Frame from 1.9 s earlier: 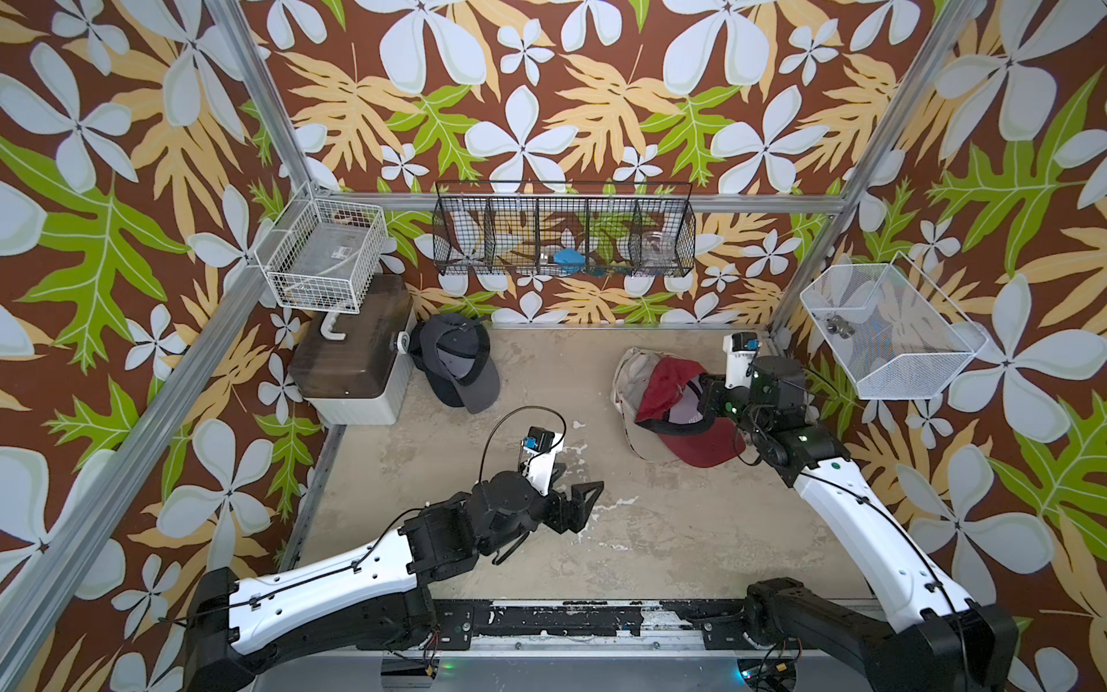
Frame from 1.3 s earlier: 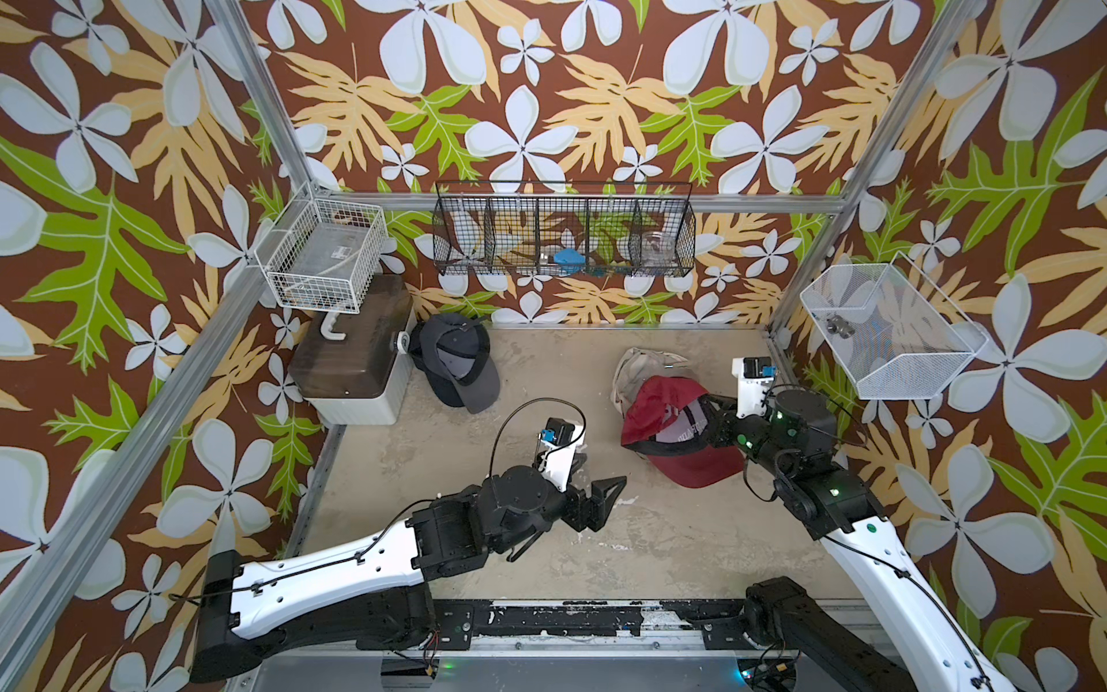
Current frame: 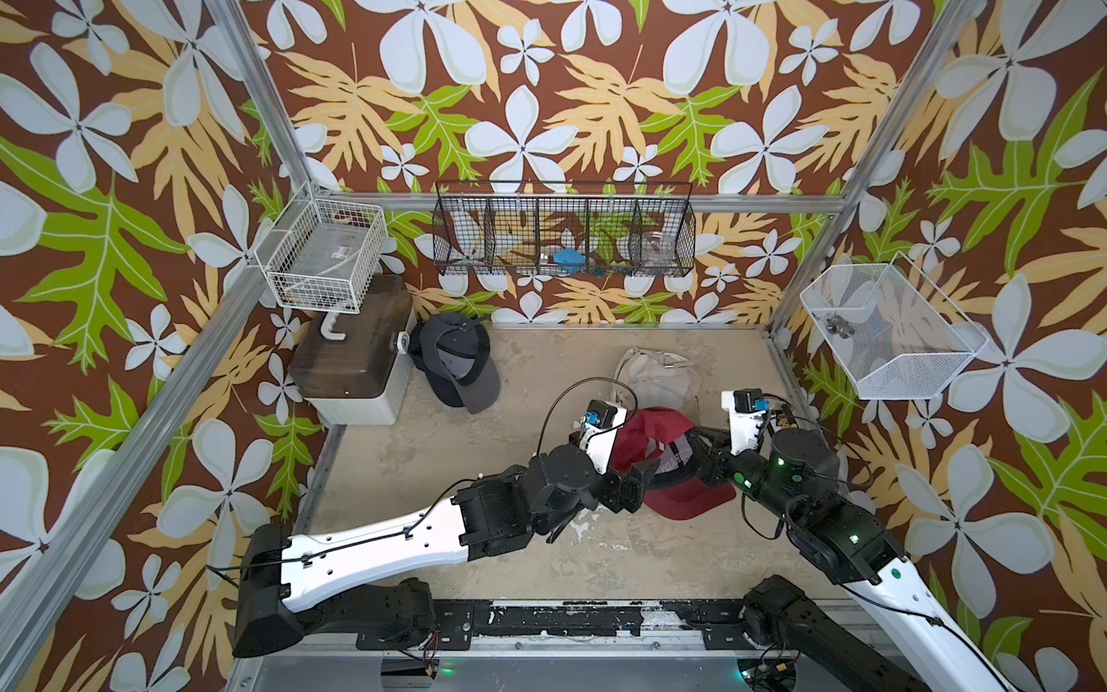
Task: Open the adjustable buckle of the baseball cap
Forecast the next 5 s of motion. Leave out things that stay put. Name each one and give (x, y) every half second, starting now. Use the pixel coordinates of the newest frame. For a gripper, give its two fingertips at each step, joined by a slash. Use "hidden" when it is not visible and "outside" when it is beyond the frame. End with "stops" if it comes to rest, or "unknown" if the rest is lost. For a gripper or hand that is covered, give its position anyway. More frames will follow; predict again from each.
red baseball cap: (668, 462) (671, 469) (669, 472) (669, 472) (668, 472) (668, 472) (665, 461) (662, 460) (658, 467) (654, 473) (651, 479)
robot's left gripper: (616, 439)/(658, 462) (626, 437)/(667, 461) (630, 438)/(670, 461) (638, 441)/(667, 458) (646, 443)/(656, 449) (646, 444)/(648, 444) (628, 456)/(629, 457) (618, 469)/(619, 470) (616, 457)/(628, 463) (613, 441)/(641, 456) (612, 432)/(644, 449)
robot's right gripper: (686, 429)/(686, 429) (680, 435)/(681, 435) (673, 440)/(674, 439) (673, 439)/(674, 438) (673, 439)/(674, 439) (674, 440)/(674, 440) (676, 428)/(677, 428) (676, 420)/(677, 420) (668, 430)/(669, 430) (661, 441)/(662, 441) (655, 447)/(656, 446)

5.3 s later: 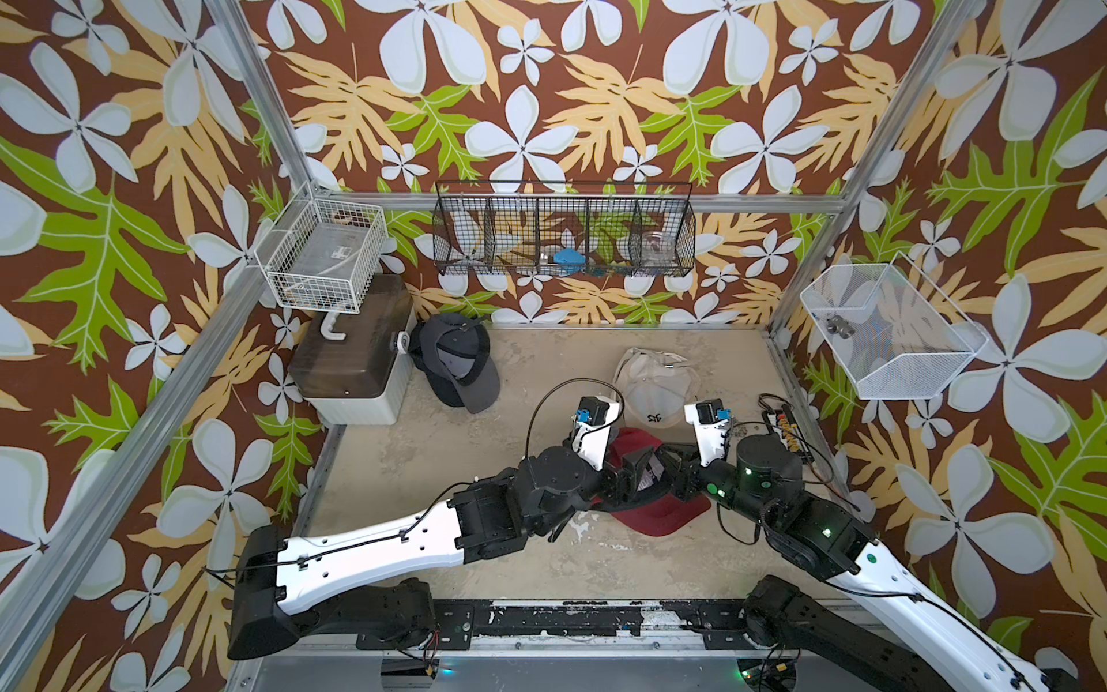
red baseball cap: (650, 481) (651, 480) (652, 479) (652, 475) (653, 466) (652, 460) (650, 450) (649, 446) (645, 453) (642, 455) (635, 458)
robot's left gripper: (619, 432)/(652, 449) (619, 445)/(651, 463) (627, 446)/(649, 458) (632, 450)/(633, 451) (620, 462)/(622, 463) (611, 463)/(621, 468) (600, 474)/(612, 480) (603, 472)/(616, 479) (611, 458)/(625, 466) (616, 453)/(631, 462) (618, 450)/(634, 459)
robot's right gripper: (653, 447)/(654, 447) (655, 443)/(656, 443) (651, 447)/(652, 446) (654, 444)/(655, 444) (657, 434)/(658, 434) (658, 432)/(659, 431) (664, 417)/(665, 417) (663, 410)/(663, 409) (655, 418)/(656, 417) stops

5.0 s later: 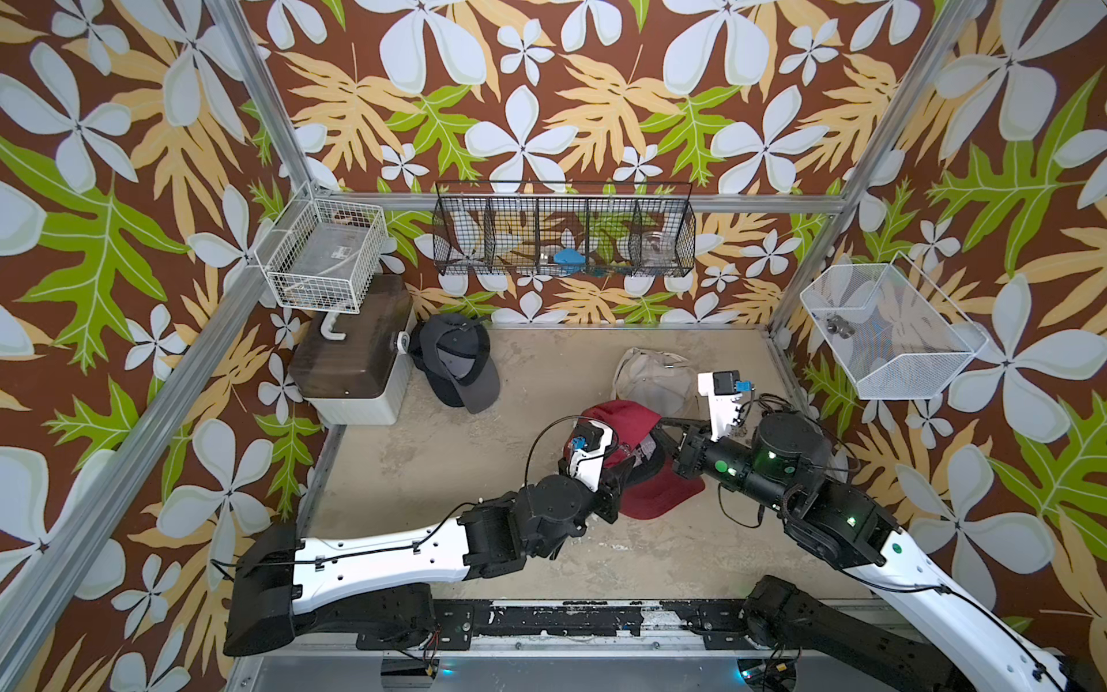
red baseball cap: (635, 458) (632, 455) (631, 454) (630, 455) (630, 456) (628, 457) (626, 458) (628, 468) (631, 480) (633, 491) (632, 493)
robot's right gripper: (648, 422)/(649, 421) (648, 420)/(649, 420) (647, 419)/(647, 419) (647, 419)/(648, 419) (647, 423)/(647, 423) (646, 420)/(647, 420) (644, 423)/(644, 423) (648, 421)/(649, 421) (645, 436)/(646, 436) (649, 452)/(650, 452) (653, 463)/(661, 457)

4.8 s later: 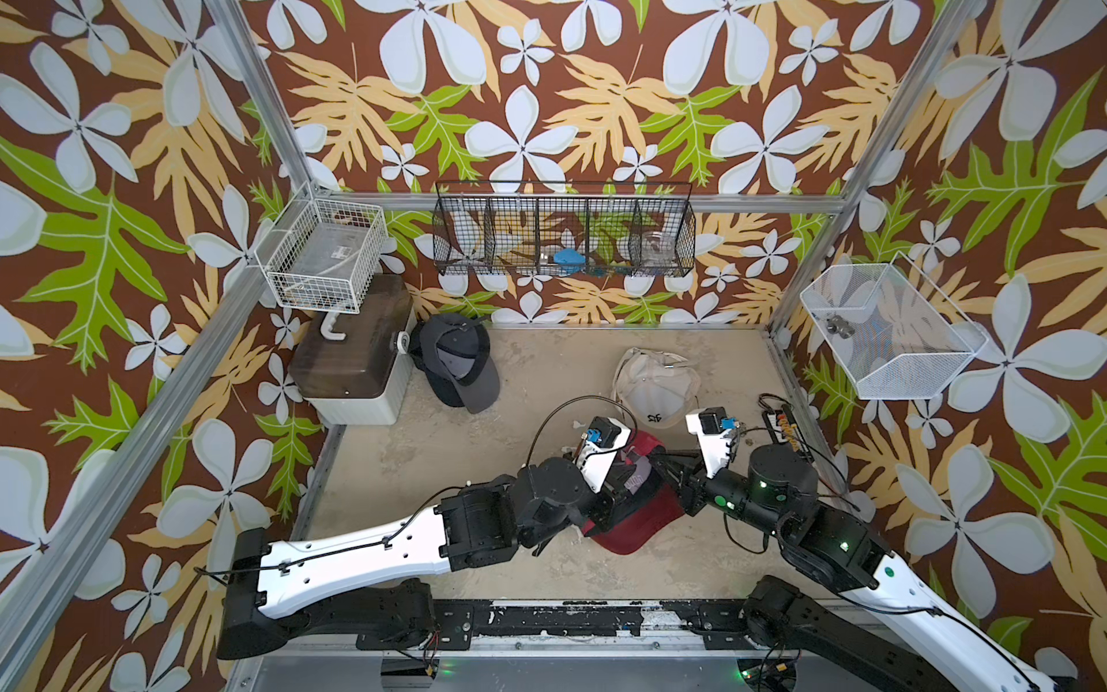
red baseball cap: (633, 493) (631, 492) (630, 492) (633, 493) (629, 494) (625, 489) (621, 472) (602, 476) (576, 472) (538, 416) (505, 353)
robot's left gripper: (633, 467)/(635, 468) (637, 466)/(639, 468) (645, 468)/(647, 469) (648, 471)/(649, 472) (646, 473)/(648, 475) (643, 481)/(644, 483) (629, 486)/(631, 488) (586, 451)/(587, 452) (559, 406)/(560, 406) (535, 335)/(537, 336) (453, 301)/(467, 301)
robot's right gripper: (650, 458)/(655, 455) (653, 465)/(663, 457) (646, 469)/(656, 458) (648, 466)/(658, 455) (646, 467)/(646, 466) (642, 460)/(643, 459) (643, 440)/(644, 439) (640, 435)/(641, 435) (635, 450)/(640, 447) (642, 447)/(655, 441) (645, 457)/(658, 450)

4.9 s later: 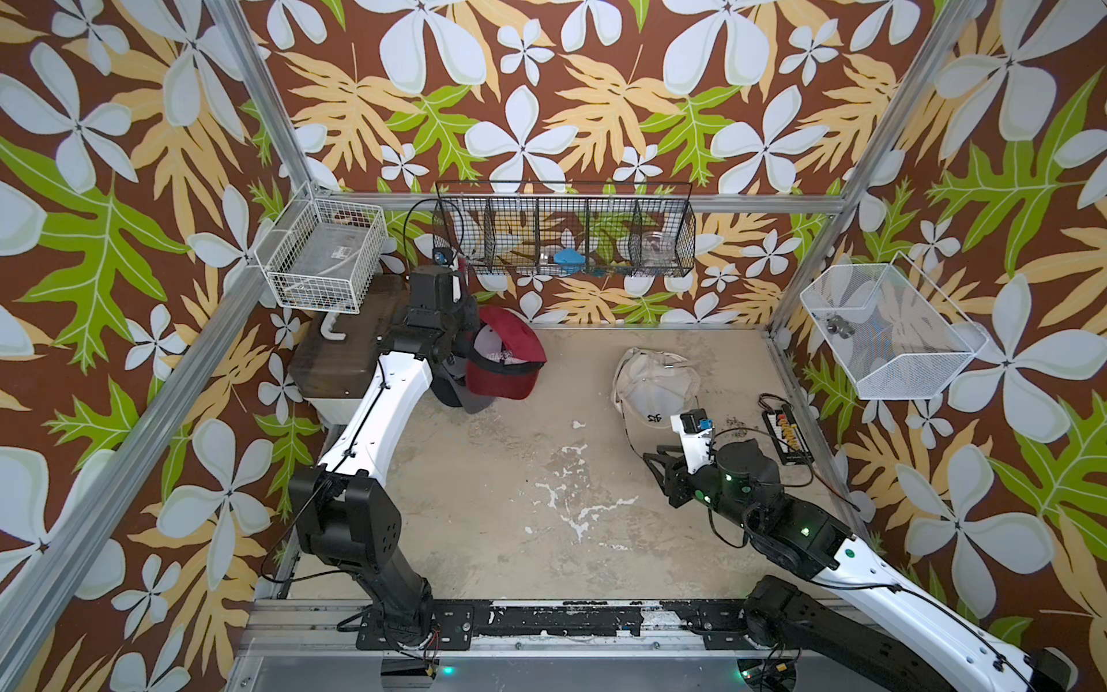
robot's left gripper: (459, 300)/(469, 300) (440, 303)/(461, 302) (480, 344)/(502, 345) (515, 391)/(536, 395) (527, 427)/(547, 432) (531, 436)/(551, 442) stops
robot's right gripper: (644, 456)/(657, 450) (648, 457)/(661, 451) (663, 437)/(686, 431) (702, 412)/(729, 413) (702, 406)/(728, 409) (699, 391)/(722, 394) (692, 394)/(714, 397) (687, 383)/(705, 386) stops

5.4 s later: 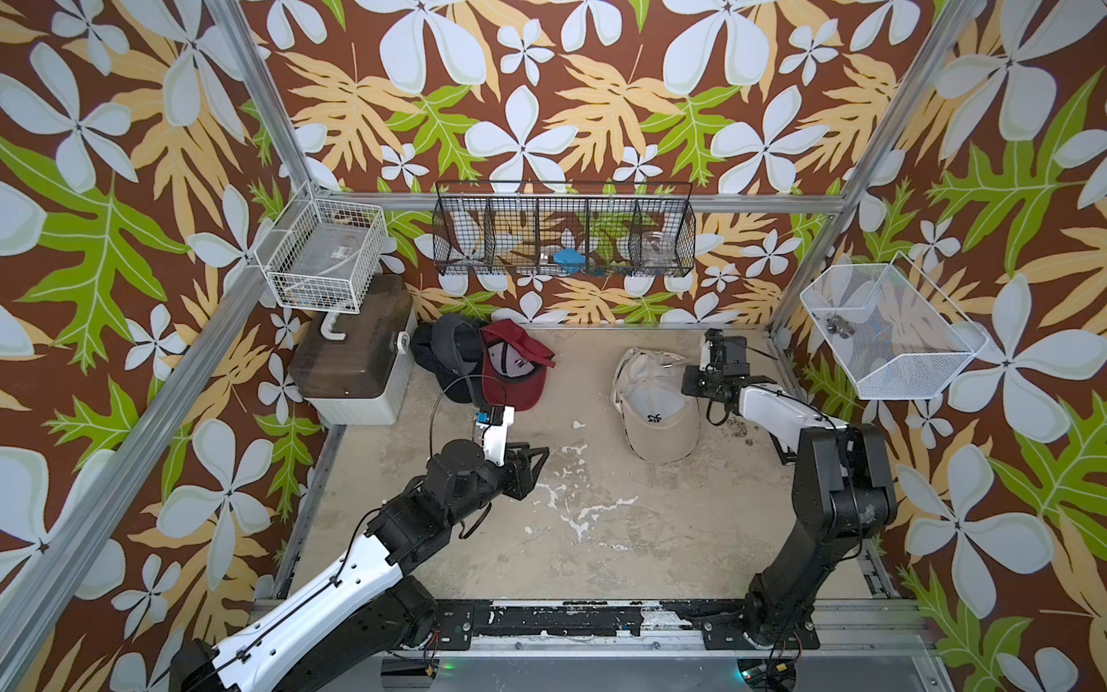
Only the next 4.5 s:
beige cap with black logo: (657, 405) (663, 413) (668, 421) (673, 427) (637, 458) (622, 457) (610, 461) (614, 472) stops
robot's left gripper: (529, 446)/(548, 451) (532, 439)/(552, 444) (556, 432)/(579, 441) (564, 428)/(588, 438) (587, 431)/(611, 443) (596, 432)/(620, 444) (599, 432)/(623, 445) (603, 434)/(625, 446) (609, 436)/(617, 441) (610, 437)/(613, 439)
robot's right gripper: (691, 378)/(692, 378) (687, 352)/(688, 352) (705, 345)/(705, 345) (682, 387)/(683, 387) (649, 415)/(650, 414) (634, 424)/(635, 424) (627, 427)/(628, 427) stops

